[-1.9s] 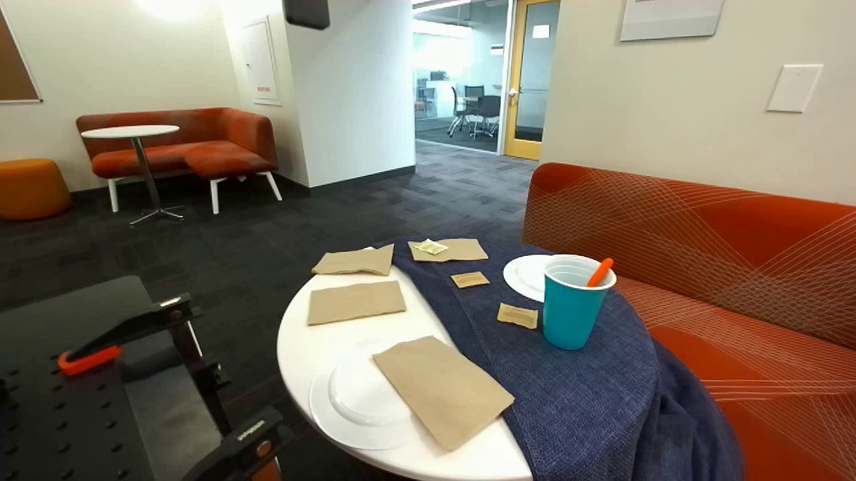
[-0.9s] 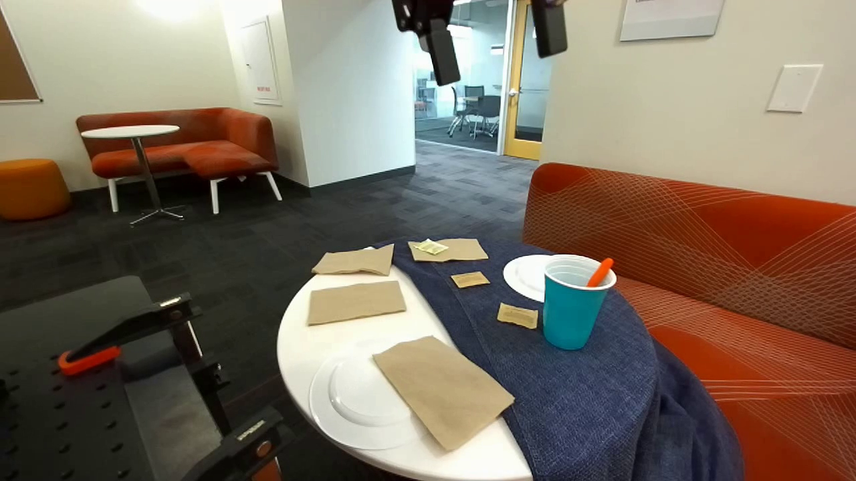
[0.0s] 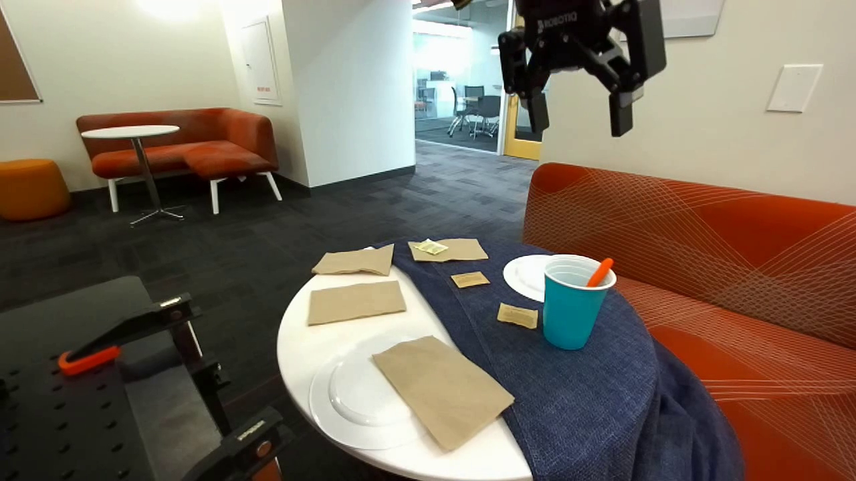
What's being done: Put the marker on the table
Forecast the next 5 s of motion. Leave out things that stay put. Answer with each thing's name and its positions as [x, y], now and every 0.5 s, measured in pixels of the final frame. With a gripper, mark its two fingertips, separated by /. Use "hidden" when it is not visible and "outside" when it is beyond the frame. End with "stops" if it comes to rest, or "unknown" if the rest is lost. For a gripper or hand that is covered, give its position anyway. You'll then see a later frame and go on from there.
gripper: [620, 129]/[544, 128] [629, 197]/[563, 182] [613, 238]/[557, 216] [610, 244]/[556, 222] [596, 260]/[546, 235] [601, 257]/[552, 232] [594, 262]/[566, 247] [592, 264]/[571, 252] [597, 270]/[580, 261] [598, 274]/[583, 265] [597, 281]/[582, 272]

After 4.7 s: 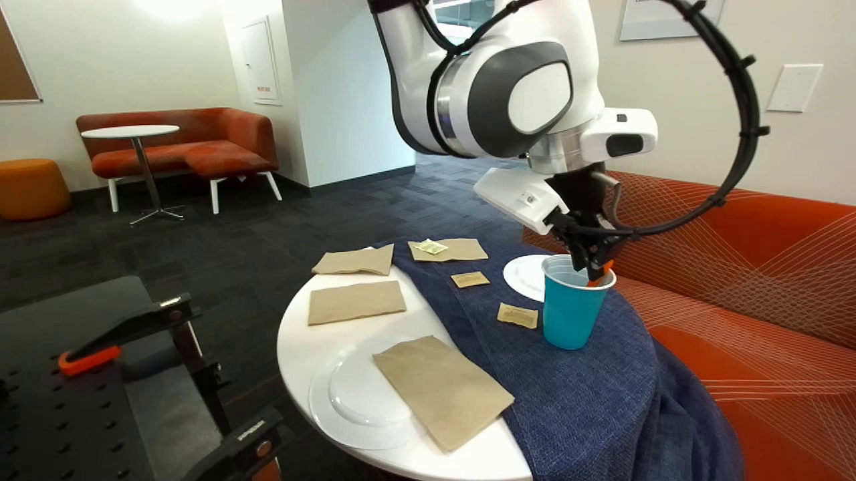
marker with orange cap: [583, 298] [583, 298] [583, 298] [579, 296] [575, 293] [568, 289] [566, 275] [570, 238] [568, 183] [537, 163] [501, 165]
gripper: [598, 277]/[583, 268] [596, 284]/[581, 274] [601, 288]/[586, 278] [597, 287]/[590, 283] [601, 283]/[594, 279] [579, 273]/[572, 270] [579, 254]/[572, 252] [580, 214]/[573, 213] [575, 161]/[567, 162] [545, 140]/[538, 141] [505, 145]/[498, 146]

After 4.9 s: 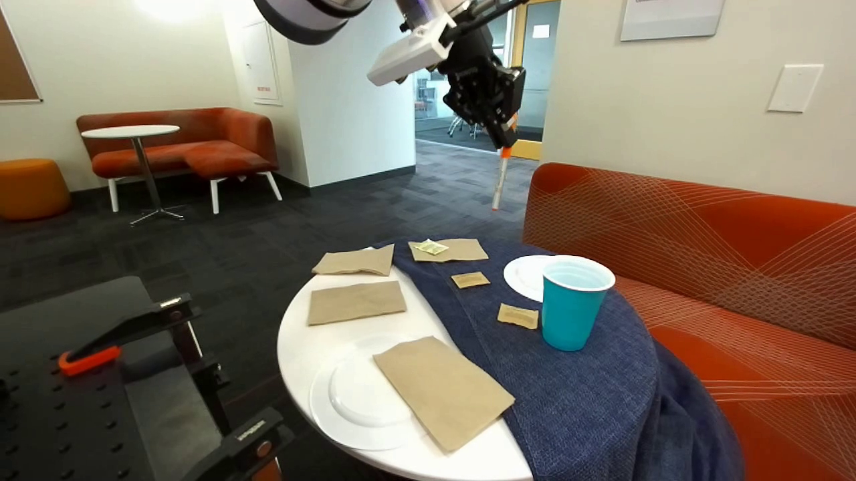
marker with orange cap: [504, 162] [478, 189] [458, 214] [450, 239] [455, 266] [467, 288] [480, 291] [486, 295] [481, 302] [476, 309] [473, 313]
gripper: [511, 142]/[504, 143] [485, 167]/[477, 167] [469, 199]/[461, 198] [465, 221]/[457, 219] [471, 251]/[463, 249] [482, 276]/[473, 273] [498, 280]/[489, 278] [496, 281]/[489, 279] [487, 288]/[476, 284] [499, 286]/[461, 276] [496, 267]/[449, 256]

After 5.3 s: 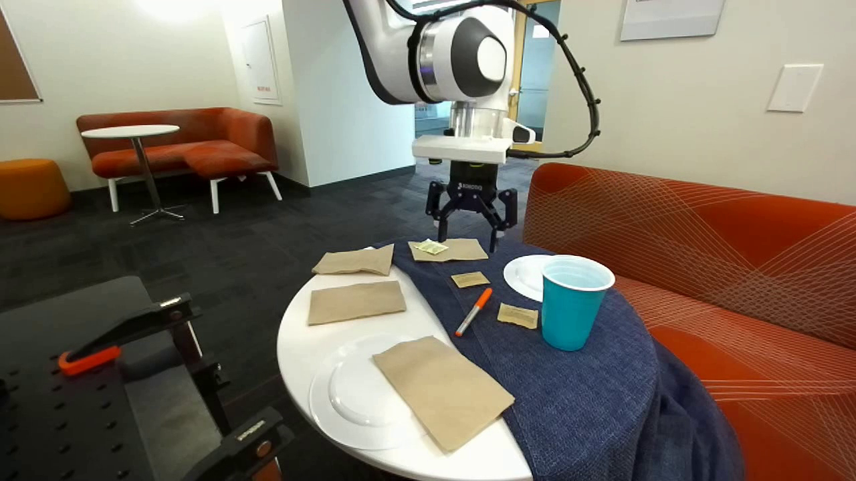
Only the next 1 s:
gripper: [491, 252]/[444, 243] [481, 212]/[433, 209] [467, 160]/[416, 163]

